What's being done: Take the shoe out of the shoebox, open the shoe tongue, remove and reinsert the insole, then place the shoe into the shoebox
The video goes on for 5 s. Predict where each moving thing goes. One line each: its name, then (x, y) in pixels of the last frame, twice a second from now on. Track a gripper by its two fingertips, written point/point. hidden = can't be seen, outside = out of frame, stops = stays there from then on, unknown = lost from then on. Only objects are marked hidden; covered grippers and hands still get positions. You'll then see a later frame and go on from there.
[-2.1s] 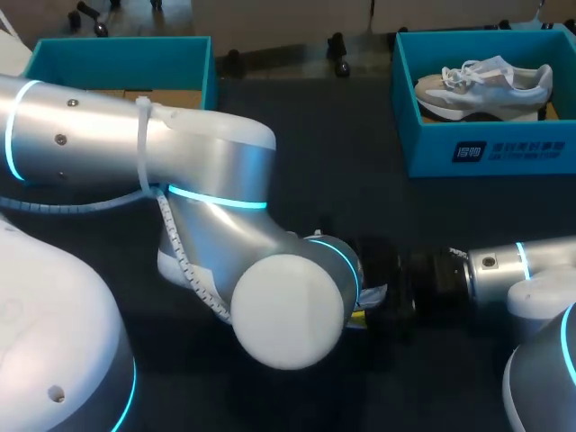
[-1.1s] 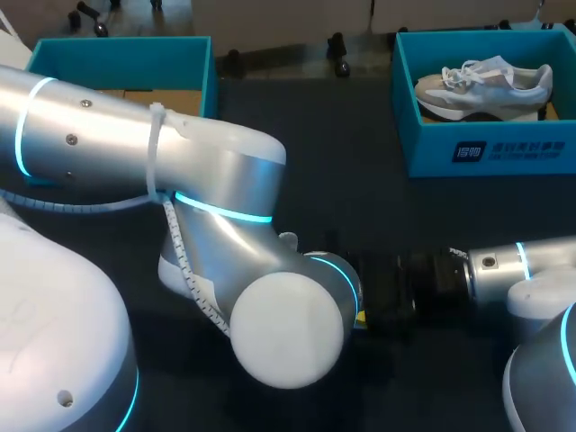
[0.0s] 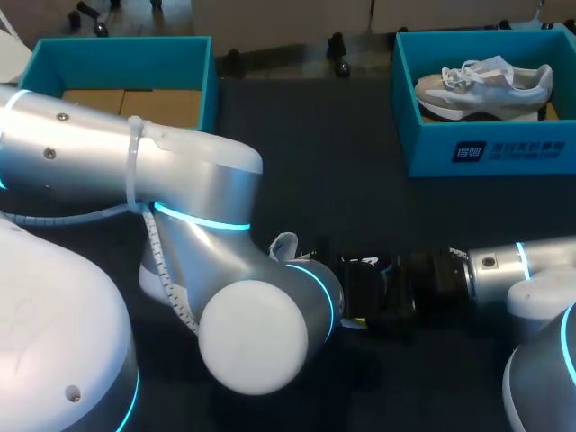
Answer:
blue and black insole: hidden hidden hidden hidden (360, 260) (370, 251) (383, 233) (387, 212) (380, 199) (368, 180) (351, 149)
robot's left gripper: (338, 262)/(339, 284) (340, 264)/(341, 281) (339, 270)/(340, 273) (353, 266)/(354, 269) (375, 250)/(376, 253) (396, 235)/(397, 238) (408, 216)/(409, 219) (413, 185)/(414, 187) (394, 176)/(394, 179) (401, 146)/(402, 148) (367, 112)/(367, 114)

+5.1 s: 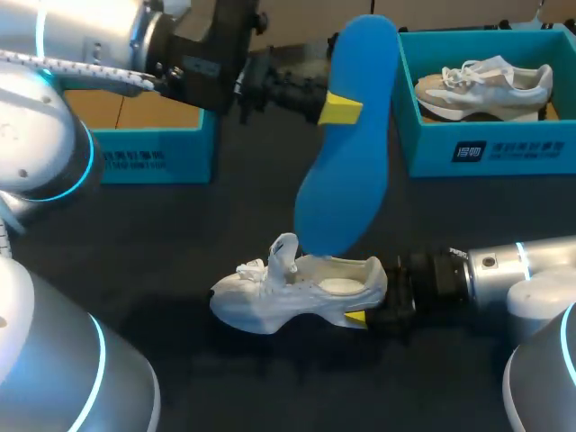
blue and black insole: (347, 143) (327, 130) (313, 121) (306, 117) stops
robot's left gripper: (355, 109)/(355, 111) (340, 94)/(340, 97) (308, 84)/(308, 86) (315, 88)/(314, 90) stops
robot's right gripper: (345, 315)/(345, 279) (345, 315)/(345, 279) (345, 315)/(345, 279) (345, 315)/(345, 279) (347, 318)/(347, 277) (370, 314)/(370, 272) (391, 301)/(392, 260) (391, 294)/(395, 253) (379, 288)/(384, 247) (370, 284)/(374, 244) (359, 284)/(362, 242)

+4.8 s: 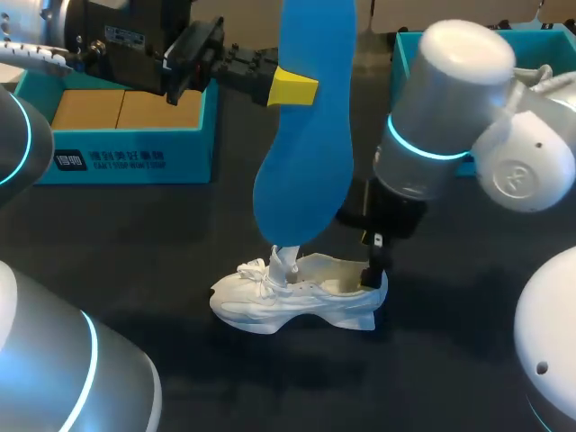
white sneaker: (300, 293) (300, 293) (300, 293) (300, 293) (300, 293) (298, 291) (296, 281) (299, 278) (298, 273) (309, 272) (318, 275)
robot's right gripper: (364, 288)/(368, 247) (351, 275)/(352, 233) (340, 278)/(342, 237) (330, 291)/(333, 252) (322, 279)/(323, 267) (323, 275)/(323, 274) (321, 270)/(322, 268) (326, 269)/(327, 268) (328, 271)/(329, 270) (338, 279)/(340, 278) (343, 281)/(344, 281)

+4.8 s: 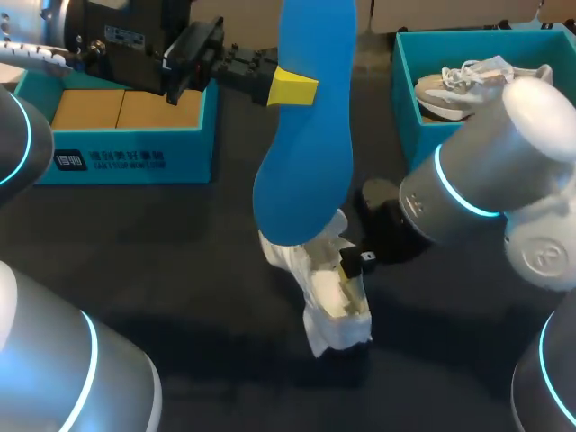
white sneaker: (316, 274) (321, 278) (313, 280) (308, 281) stops
blue and black insole: (307, 118) (307, 118) (307, 118) (307, 118) (307, 118) (307, 118) (307, 118) (307, 118) (307, 118) (307, 118) (307, 92)
robot's left gripper: (315, 89)/(314, 91) (315, 89)/(314, 91) (315, 89)/(314, 91) (315, 89)/(314, 91) (315, 89)/(314, 91) (315, 89)/(314, 91) (315, 89)/(314, 91) (315, 89)/(314, 91) (315, 89)/(314, 91) (315, 89)/(314, 91) (311, 74)/(311, 77)
robot's right gripper: (342, 278)/(343, 278) (340, 288)/(342, 288) (331, 291)/(332, 291) (325, 295)/(327, 296) (317, 294)/(329, 294) (305, 278)/(344, 283) (325, 264)/(359, 274) (332, 223)/(358, 245) (344, 201)/(361, 230) (350, 198)/(363, 229) (351, 199)/(364, 229)

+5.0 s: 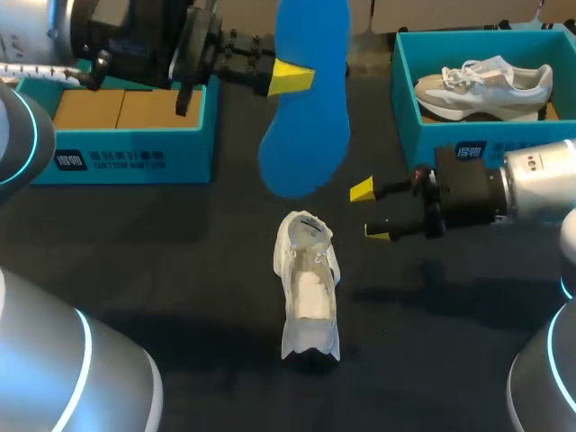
blue and black insole: (307, 92) (293, 84) (295, 107) (297, 130) (295, 144) (285, 157) (268, 179) (263, 190) (263, 197) (268, 203) (268, 204)
robot's left gripper: (311, 74)/(311, 77) (296, 73)/(295, 78) (292, 70)/(292, 75) (300, 128)/(299, 131) (296, 145)/(296, 148) (277, 158)/(277, 160) (262, 188)/(262, 189) (257, 199)/(257, 200) (264, 209)/(263, 210) (268, 214)/(268, 215) (268, 214)/(267, 214)

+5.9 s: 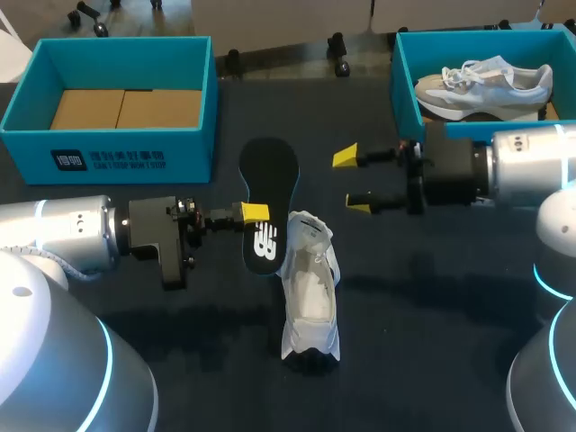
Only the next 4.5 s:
robot's right gripper: (333, 164)/(346, 199) (323, 161)/(335, 197) (296, 158)/(310, 194) (285, 173)/(298, 203) (273, 171)/(287, 204) (269, 174)/(278, 194) (266, 177)/(274, 195) (267, 181)/(272, 193) (269, 187)/(271, 195) (270, 187)/(272, 193)

